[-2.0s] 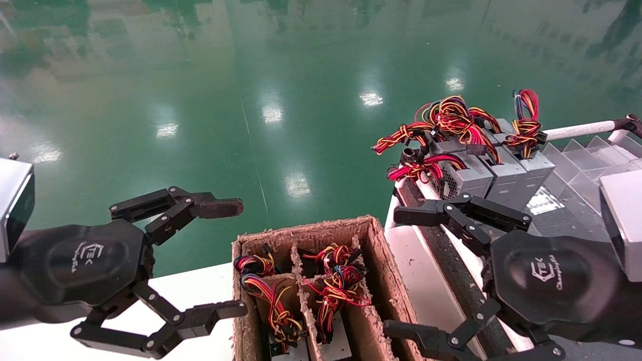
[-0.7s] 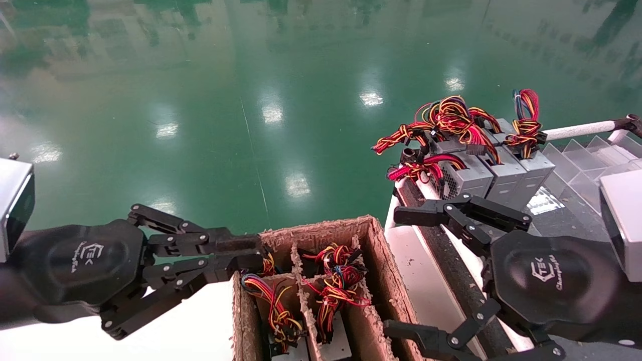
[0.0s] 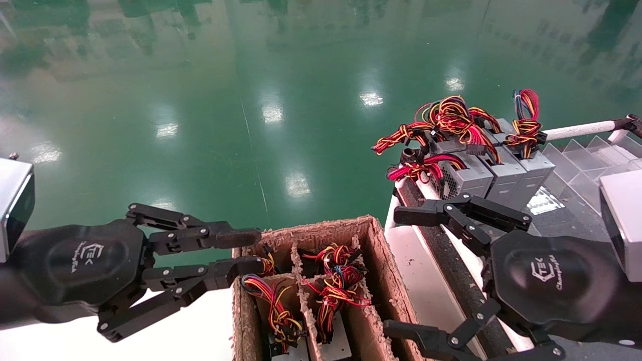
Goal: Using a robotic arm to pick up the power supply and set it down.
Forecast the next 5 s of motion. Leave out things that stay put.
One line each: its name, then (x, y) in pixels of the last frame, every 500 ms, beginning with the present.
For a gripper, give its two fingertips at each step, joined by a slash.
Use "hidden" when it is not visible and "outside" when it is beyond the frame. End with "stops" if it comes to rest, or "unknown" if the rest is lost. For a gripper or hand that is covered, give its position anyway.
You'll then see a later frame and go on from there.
grey power supply with cables: (334, 315) (334, 315) (334, 315) (334, 315) (334, 315) (332, 315) (330, 316) (335, 309) (341, 299) (378, 260) (461, 199)
robot's left gripper: (262, 257)/(262, 242) (259, 276)/(258, 226) (248, 300)/(248, 210) (241, 310)/(243, 205) stops
robot's right gripper: (388, 326)/(393, 236) (388, 326)/(393, 236) (388, 326)/(395, 242) (367, 337)/(377, 276) (348, 331)/(362, 281) (339, 322)/(352, 280) (334, 308)/(345, 280) (334, 305)/(339, 294) (339, 279)/(341, 274) (401, 189)/(402, 185) (521, 102)/(523, 99)

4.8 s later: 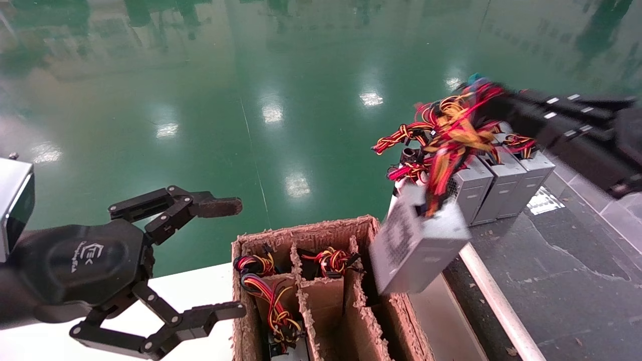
grey power supply with cables: (429, 209) (510, 183) (512, 198) (501, 201) (503, 197) (521, 201) (528, 205) (505, 205) stops
robot's right gripper: (476, 126)/(477, 122) (564, 99)/(566, 96) (561, 123)/(564, 121) (528, 133)/(530, 130) (538, 125)/(541, 123) (561, 131)/(564, 128) (571, 138)/(574, 135) (530, 133)/(532, 130) (520, 128)/(522, 125) (521, 132)/(523, 129) (520, 141)/(527, 132)

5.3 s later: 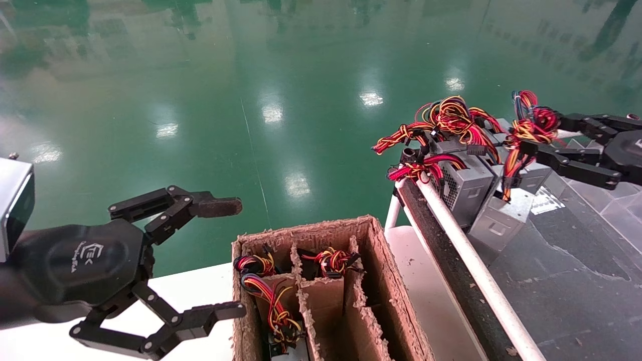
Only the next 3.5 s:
robot's right gripper: (523, 147)/(537, 132) (526, 165)/(549, 141) (539, 184)/(566, 158) (559, 169)/(587, 142) (579, 124)/(612, 93) (551, 125)/(580, 87) (498, 160)/(519, 115) (445, 217)/(458, 159)

